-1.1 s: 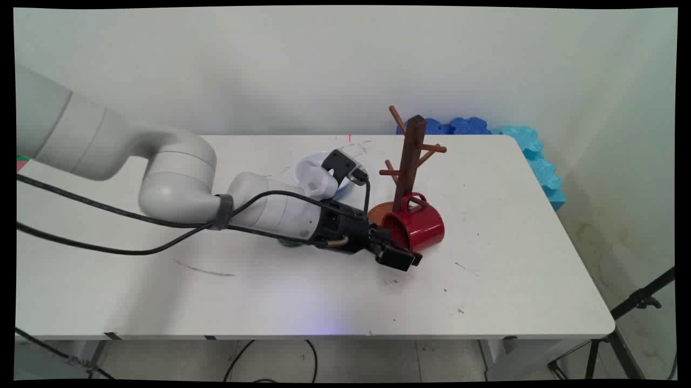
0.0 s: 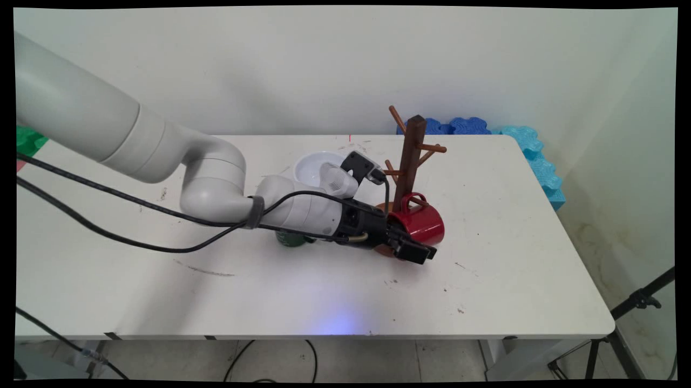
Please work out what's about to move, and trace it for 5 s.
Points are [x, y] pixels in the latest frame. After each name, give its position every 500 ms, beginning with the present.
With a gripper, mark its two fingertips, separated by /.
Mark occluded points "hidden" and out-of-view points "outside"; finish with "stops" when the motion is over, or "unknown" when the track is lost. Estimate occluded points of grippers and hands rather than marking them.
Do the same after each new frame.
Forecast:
red mug: [417, 225] [419, 223] [424, 218] [426, 217] [429, 215] [431, 214] [428, 206] [414, 193] [386, 186] [351, 185] [312, 196]
black robot gripper: [435, 253]/[419, 232] [437, 247]/[429, 236] [432, 240]/[428, 233] [433, 239]/[430, 232] [436, 238]/[432, 231] [439, 236]/[434, 229] [434, 230]/[430, 222] [417, 218]/[413, 210] [384, 211]/[382, 203] [343, 211]/[342, 203] [300, 222]/[301, 213]

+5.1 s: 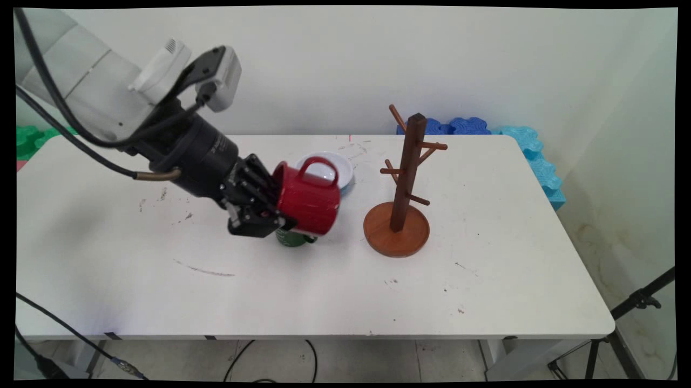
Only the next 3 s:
red mug: [307, 198] [273, 213] [241, 231] [229, 249] [234, 258] [249, 262] [259, 267]
black robot gripper: [294, 224]/[296, 216] [258, 236]/[261, 227] [229, 252]/[232, 244] [217, 269]/[220, 261] [225, 279]/[228, 270] [243, 284]/[246, 272] [255, 293]/[260, 268]

